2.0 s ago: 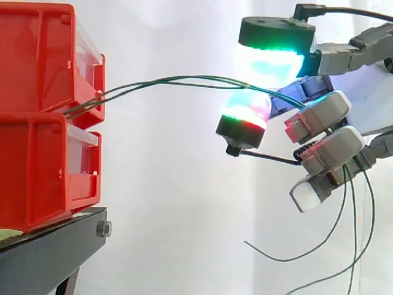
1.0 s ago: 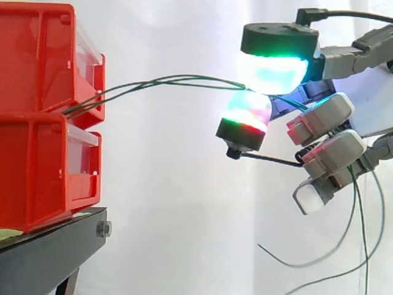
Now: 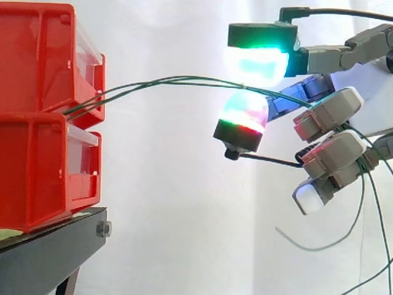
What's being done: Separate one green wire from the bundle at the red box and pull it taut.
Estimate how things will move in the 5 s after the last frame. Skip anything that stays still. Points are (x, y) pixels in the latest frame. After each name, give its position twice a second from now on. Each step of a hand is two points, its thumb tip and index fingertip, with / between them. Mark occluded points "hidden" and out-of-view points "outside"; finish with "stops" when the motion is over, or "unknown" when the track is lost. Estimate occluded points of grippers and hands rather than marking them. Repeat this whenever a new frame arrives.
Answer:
green wire: (286, 98) (289, 97) (291, 97) (291, 89) (293, 90) (294, 88) (295, 88) (297, 89) (295, 89) (294, 90) (291, 92)
green wire: (278, 95) (281, 94) (284, 94) (283, 87) (286, 88) (286, 86) (288, 86) (290, 88) (288, 87) (286, 88) (283, 89)
green wire with yellow mark: (289, 99) (291, 98) (293, 99) (292, 90) (295, 91) (296, 90) (297, 89) (298, 90) (296, 90) (296, 92) (295, 93)
five-fingered robot hand: (255, 81)/(251, 95) (266, 82)/(255, 94) (265, 84)/(256, 95) (254, 74)/(257, 90) (258, 76)/(258, 90) (256, 76)/(259, 90) (262, 69)/(259, 90) (264, 75)/(259, 90) (262, 78)/(259, 91) (266, 81)/(258, 91) (264, 74)/(256, 91)

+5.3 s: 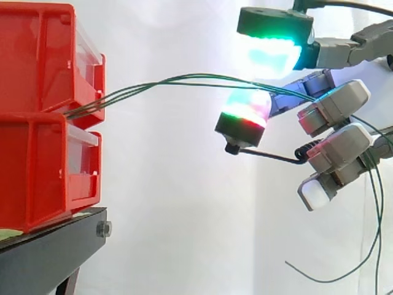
green wire: (290, 93) (290, 92) (294, 89) (297, 91) (295, 96) (298, 98) (300, 99) (302, 101) (305, 110) (302, 107) (302, 95)
green wire: (282, 89) (281, 89) (286, 87) (291, 89) (287, 95) (290, 97) (291, 98) (292, 98) (294, 111) (295, 108) (294, 91)
green wire with yellow mark: (294, 94) (294, 93) (296, 90) (299, 92) (297, 97) (300, 98) (302, 100) (304, 103) (307, 111) (303, 108) (303, 99)
five-fingered robot hand: (263, 71)/(255, 90) (263, 77)/(257, 90) (254, 64)/(258, 90) (270, 73)/(265, 93) (281, 86)/(263, 93) (284, 89)/(260, 91) (281, 88)/(261, 99) (278, 87)/(263, 110) (279, 101)/(264, 111) (285, 100)/(263, 106) (276, 81)/(263, 99)

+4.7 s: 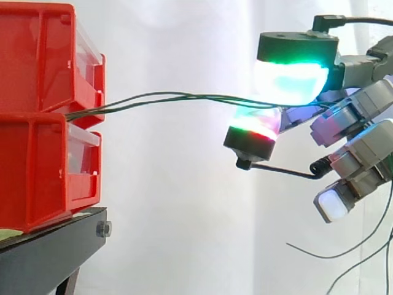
green wire: (301, 106) (303, 88) (304, 93) (301, 100) (291, 106) (283, 101) (280, 99) (281, 100) stops
green wire: (294, 106) (295, 82) (297, 90) (295, 98) (285, 104) (278, 97) (276, 96) (277, 97) stops
green wire with yellow mark: (302, 106) (303, 95) (305, 100) (303, 106) (292, 110) (285, 104) (283, 102) (283, 104) (283, 106) (283, 109) (284, 111)
five-fingered robot hand: (286, 98)/(263, 104) (270, 70)/(263, 96) (268, 77)/(263, 99) (266, 86)/(261, 102) (264, 92)/(259, 102) (263, 85)/(257, 95) (266, 82)/(257, 94) (273, 86)/(258, 94) (272, 85)/(258, 94) (269, 83)/(259, 95) (260, 74)/(259, 95)

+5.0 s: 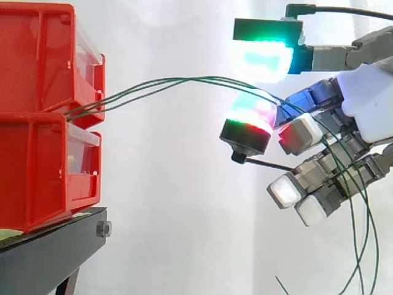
green wire: (282, 102) (283, 102) (284, 103) (285, 103) (284, 102) (284, 103) (285, 105) (286, 106) (286, 104) (285, 98) (285, 93)
green wire: (278, 99) (279, 99) (279, 100) (281, 100) (278, 99) (280, 101) (281, 102) (282, 103) (282, 101) (281, 96) (280, 90)
five-fingered robot hand: (260, 74)/(259, 95) (261, 76)/(260, 96) (263, 78)/(260, 97) (264, 85)/(261, 98) (268, 87)/(261, 98) (271, 82)/(262, 99) (268, 79)/(262, 100) (264, 76)/(262, 100) (264, 75)/(262, 99) (270, 74)/(261, 93) (275, 74)/(261, 88)

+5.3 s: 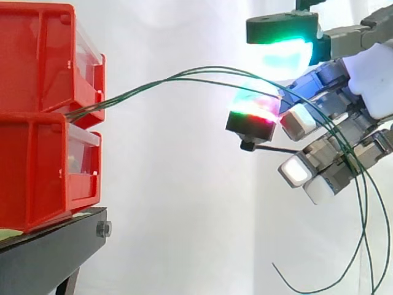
green wire: (284, 89) (288, 82) (290, 82) (290, 86) (292, 81) (292, 75) (296, 69) stops
green wire: (279, 86) (282, 78) (285, 77) (288, 75) (290, 77) (289, 71) (292, 65) stops
green wire with yellow mark: (287, 102) (290, 94) (291, 93) (292, 91) (294, 92) (293, 84) (297, 79) (296, 76) stops
five-fingered robot hand: (279, 73)/(261, 84) (287, 68)/(264, 76) (283, 59)/(266, 76) (298, 71)/(270, 75) (284, 58)/(274, 77) (280, 58)/(274, 72) (281, 51)/(277, 67) (284, 53)/(278, 65) (283, 50)/(278, 65) (281, 45)/(279, 65) (284, 53)/(280, 65)

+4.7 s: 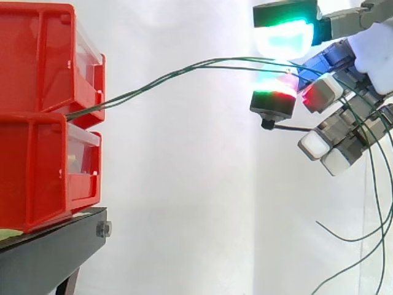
green wire: (295, 66) (295, 66) (294, 61) (287, 60) (287, 80) (287, 113) (269, 103) (245, 63) (248, 91) (269, 140) (286, 156)
green wire: (292, 63) (292, 63) (290, 59) (286, 59) (291, 81) (289, 118) (273, 106) (251, 61) (258, 93) (252, 164) (228, 201)
green wire with yellow mark: (295, 75) (295, 74) (294, 69) (273, 140) (199, 224) (183, 240) (190, 241) (182, 242) (178, 244) (172, 244) (154, 242)
five-fingered robot hand: (283, 52)/(280, 65) (284, 53)/(281, 65) (284, 49)/(281, 61) (283, 49)/(279, 59) (286, 70)/(283, 80) (287, 106)/(285, 117) (266, 94)/(260, 101) (244, 53)/(233, 59) (252, 85)/(243, 91) (299, 138)/(292, 145) (352, 160)/(344, 166)

